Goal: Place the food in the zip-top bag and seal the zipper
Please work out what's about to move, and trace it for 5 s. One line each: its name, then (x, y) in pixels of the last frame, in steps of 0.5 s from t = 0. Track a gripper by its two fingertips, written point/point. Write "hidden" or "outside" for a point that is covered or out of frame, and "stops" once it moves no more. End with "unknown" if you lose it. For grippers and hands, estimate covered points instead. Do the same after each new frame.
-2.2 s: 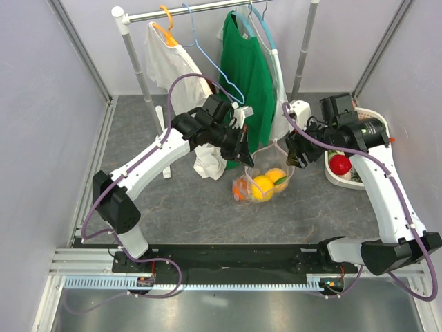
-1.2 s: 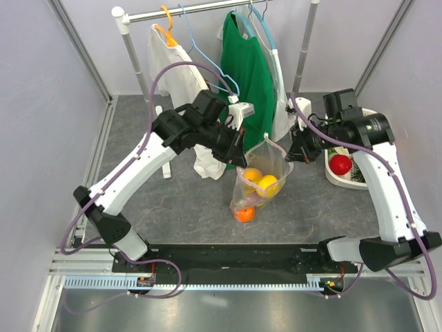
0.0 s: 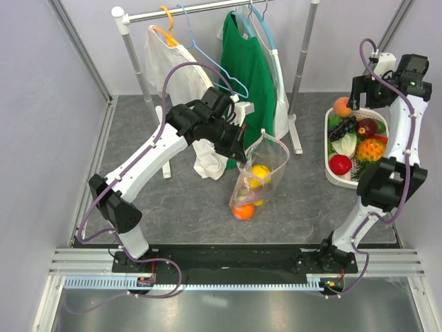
peach: (343, 107) (343, 107) (343, 107) (343, 107) (346, 106) (346, 100) (292, 120) (270, 158) (249, 183) (246, 185) (246, 186)
robot's right gripper: (349, 105)/(372, 102) (335, 101)/(356, 98) (332, 106)/(353, 100) (334, 108)/(353, 102) (337, 108)/(353, 103) (347, 86)/(366, 81) (283, 122)/(294, 107) (254, 162)/(263, 146) (292, 124)/(310, 113) (333, 153)/(354, 148) (332, 169)/(352, 165)

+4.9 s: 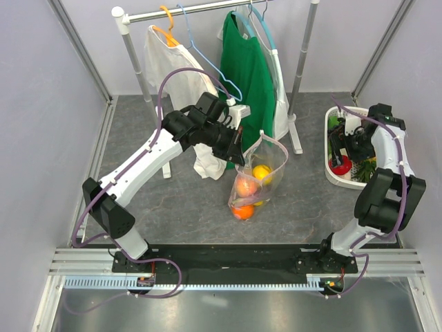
bright red apple: (340, 165) (341, 160) (330, 129) (260, 151) (262, 176) (264, 187) stops
robot's right gripper: (333, 166)/(353, 161) (334, 165)/(351, 161) (326, 120)/(341, 114) (258, 163)/(266, 145) (271, 153)/(285, 134) (339, 113)/(363, 109) (363, 126)/(388, 120) (361, 131)/(384, 124) (357, 134)/(378, 128) stops

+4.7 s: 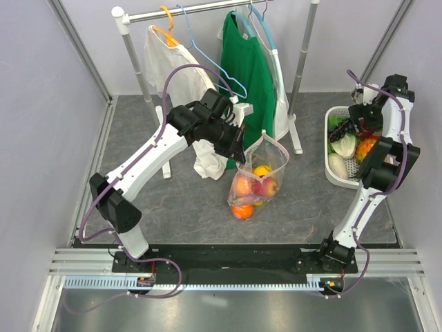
dark red apple: (367, 129) (366, 129) (367, 128) (367, 128) (368, 128) (368, 126) (369, 124) (350, 116) (296, 133) (261, 147) (256, 161)
robot's right gripper: (355, 134)/(376, 128) (353, 130)/(376, 130) (359, 120)/(384, 122) (360, 115)/(383, 123) (362, 122)/(383, 131) (360, 125)/(380, 134) (359, 121)/(377, 129) (351, 103)/(372, 104) (288, 143)/(301, 131) (247, 156)/(260, 143) (249, 163)/(266, 146)

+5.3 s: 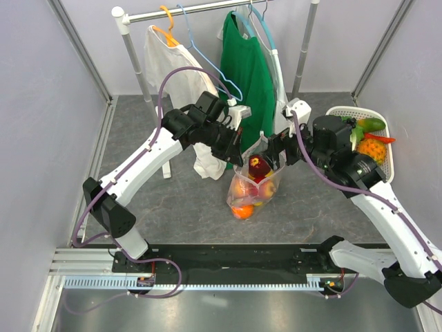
clear zip-top bag: (256, 178) (254, 180) (255, 187) (258, 188) (259, 189) (258, 189) (256, 184) (255, 184) (253, 184) (232, 211) (224, 213)
peach: (242, 187) (239, 188) (240, 196) (243, 199) (243, 198) (242, 196) (240, 192) (240, 192) (238, 192) hidden (230, 239)
bright red apple: (263, 189) (260, 191) (254, 202) (256, 206) (257, 206) (254, 203) (248, 195) (247, 194) (244, 192) (217, 204) (211, 198)
dark red apple: (259, 166) (254, 168) (249, 180) (250, 186) hidden hidden hidden hidden (249, 164) (236, 206) (232, 210)
yellow lemon: (262, 176) (262, 177) (265, 182) (269, 185) (272, 185) (271, 182) (269, 181) (268, 180) (267, 179) (237, 228) (222, 235)
small orange tangerine: (242, 210) (242, 210) (248, 217) (252, 220) (253, 220) (251, 219) (248, 212) (248, 212) (245, 211) (208, 222) (202, 215)
yellow-orange fruit with leaf: (256, 196) (256, 198) (262, 203) (266, 206) (267, 206) (266, 205) (263, 201) (263, 201) (261, 201) (219, 233) (209, 232)
purple eggplant: (251, 198) (251, 199) (259, 202) (265, 204) (265, 204) (264, 203) (262, 198) (262, 197) (260, 196) (219, 224) (206, 222)
robot's left gripper: (242, 165)/(242, 165) (243, 168)/(243, 168) (247, 167)/(252, 174) (245, 171)/(255, 182) (254, 188)/(267, 204) (259, 180)/(277, 197) (253, 167)/(271, 187) (249, 168)/(267, 188) (249, 172)/(249, 172) (218, 186)/(218, 186) (210, 175)/(210, 175)
robot's right gripper: (261, 153)/(281, 139) (270, 164)/(270, 164) (260, 169)/(260, 169) (268, 163)/(268, 163) (271, 159)/(271, 159) (268, 155)/(268, 155) (266, 148)/(266, 148) (266, 147)/(266, 147) (272, 143)/(280, 144) (275, 171)/(286, 155) (276, 200)/(283, 177)

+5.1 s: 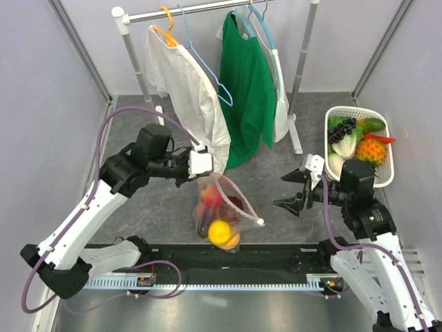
clear zip-top bag: (223, 212) (223, 205) (228, 190) (227, 190) (226, 191) (226, 190) (225, 191) (227, 196) stops
peach: (230, 239) (230, 235) (241, 219) (241, 215) (241, 216) (241, 216) (242, 216) (248, 213) stops
bright red apple: (211, 196) (213, 190) (211, 183) (209, 183) (209, 185) (209, 184) (210, 185) (213, 188) stops
dark red apple: (231, 208) (232, 202) (234, 187) (232, 186) (231, 187) (232, 187) (233, 188) (236, 188) stops
yellow lemon: (220, 232) (220, 225) (235, 209) (235, 208) (235, 210) (234, 210) (236, 211) (242, 211) stops
small orange tangerine: (204, 212) (206, 206) (208, 206) (207, 205) (207, 205) (208, 205) (209, 206) (214, 206) stops
yellow-orange fruit with leaf: (210, 228) (210, 224) (220, 219) (220, 217) (220, 218) (220, 218) (221, 217) (228, 215) stops
purple eggplant: (206, 219) (208, 214) (217, 207) (216, 207) (216, 208) (216, 208) (217, 209) (223, 210) stops
robot's left gripper: (209, 173)/(209, 173) (206, 165)/(206, 165) (202, 158)/(202, 158) (201, 161)/(201, 161) (201, 161)/(201, 161) (201, 161)/(201, 161) (204, 141)/(210, 161) (259, 170)/(256, 185) (265, 169)/(263, 182) (267, 172)/(265, 182) (263, 179)/(263, 179)
robot's right gripper: (273, 201)/(280, 178) (271, 206)/(277, 184) (253, 202)/(257, 184) (252, 186)/(260, 173) (253, 181)/(254, 179) (255, 179)/(255, 179) (256, 179)/(256, 179) (257, 178)/(257, 178) (258, 180)/(258, 180) stops

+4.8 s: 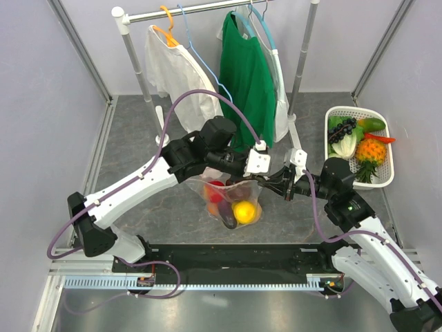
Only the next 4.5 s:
clear zip-top bag: (229, 199) (229, 198) (237, 196) (241, 196) (242, 197) (243, 197) (247, 168) (247, 177) (241, 195) (233, 200)
peach: (251, 212) (251, 211) (258, 208) (261, 208) (261, 209) (262, 212) hidden (244, 168) (240, 169) (232, 173)
bright red apple: (215, 192) (215, 191) (221, 190) (225, 191) (225, 192) (227, 190) (227, 163) hidden (225, 202) (221, 206)
dark red apple: (237, 189) (238, 189) (244, 186) (248, 187) (248, 187) (250, 188) (249, 159) hidden (244, 192) (237, 195)
yellow lemon: (244, 212) (245, 212) (254, 208) (258, 208) (258, 209) (259, 211) (259, 175) (258, 178) (256, 191) (251, 195)
small orange tangerine: (216, 206) (217, 206) (222, 206) (227, 206) (227, 206) (229, 205) hidden hidden (224, 169) (221, 171)
yellow-orange fruit with leaf: (231, 214) (232, 213) hidden hidden hidden hidden hidden (260, 172) (259, 172) (255, 174)
purple eggplant: (226, 212) (227, 211) (235, 210) (239, 210) (239, 210) (240, 210) (241, 177) hidden hidden hidden
robot's left gripper: (266, 179)/(266, 179) (246, 177)/(246, 177) (211, 174)/(211, 174) (196, 175)/(196, 175) (215, 156)/(216, 177) (236, 177)/(236, 177) (239, 132)/(239, 132) (234, 207)/(234, 207) (239, 206)/(237, 227) (186, 147)/(201, 168)
robot's right gripper: (258, 182)/(258, 182) (262, 180)/(262, 180) (270, 173)/(270, 173) (275, 174)/(275, 174) (272, 176)/(272, 176) (273, 179)/(273, 179) (267, 154)/(284, 138) (277, 159)/(298, 142) (278, 168)/(300, 155) (284, 166)/(307, 156)

